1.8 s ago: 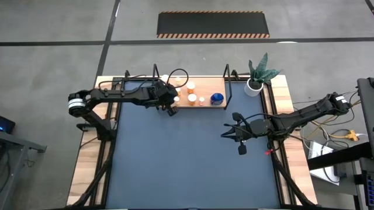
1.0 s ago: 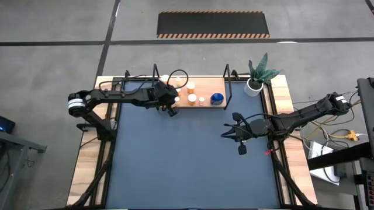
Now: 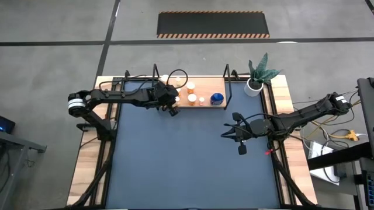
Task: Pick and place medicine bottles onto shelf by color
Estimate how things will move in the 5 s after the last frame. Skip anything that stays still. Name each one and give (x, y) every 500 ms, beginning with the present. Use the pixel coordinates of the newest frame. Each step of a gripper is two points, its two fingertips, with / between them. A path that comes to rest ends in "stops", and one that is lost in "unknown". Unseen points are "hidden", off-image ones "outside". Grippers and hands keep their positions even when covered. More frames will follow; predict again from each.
robot's left gripper: (175, 98)/(175, 98) (176, 97)/(176, 97) (174, 97)/(174, 97) (174, 97)/(174, 97) (174, 100)/(174, 100) (179, 96)/(179, 96) (172, 119)/(172, 119) (167, 123)/(167, 123) (168, 115)/(168, 115) (162, 109)/(162, 110) (159, 109)/(159, 110)
robot's right gripper: (221, 136)/(221, 136) (221, 136)/(221, 136) (221, 136)/(221, 136) (221, 136)/(221, 136) (221, 136)/(221, 136) (221, 136)/(221, 136) (221, 137)/(221, 137) (213, 127)/(213, 127) (194, 110)/(194, 110) (180, 107)/(180, 107) (181, 104)/(181, 104)

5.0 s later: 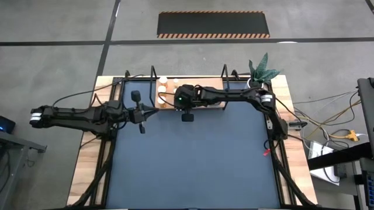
robot's left gripper: (159, 109)/(159, 110) (160, 110)/(160, 110) (160, 110)/(160, 110) (160, 110)/(160, 110) (160, 110)/(160, 110) (160, 110)/(160, 110) (165, 108)/(165, 108) (170, 121)/(170, 122) (155, 120)/(155, 120) (153, 122)/(153, 122) (146, 117)/(146, 118)
robot's right gripper: (181, 104)/(181, 104) (179, 103)/(179, 103) (180, 103)/(180, 103) (179, 103)/(179, 103) (179, 104)/(179, 104) (179, 105)/(179, 105) (189, 116)/(189, 116) (203, 123)/(203, 123) (214, 124)/(214, 124) (226, 123)/(226, 123) (247, 118)/(247, 118)

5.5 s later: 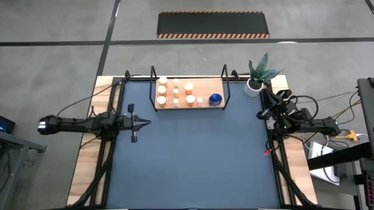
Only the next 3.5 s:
robot's left gripper: (152, 123)/(152, 123) (153, 125)/(153, 126) (154, 127)/(154, 127) (154, 128)/(154, 128) (153, 130)/(153, 130) stops
robot's right gripper: (257, 91)/(257, 91) (238, 107)/(238, 107) stops

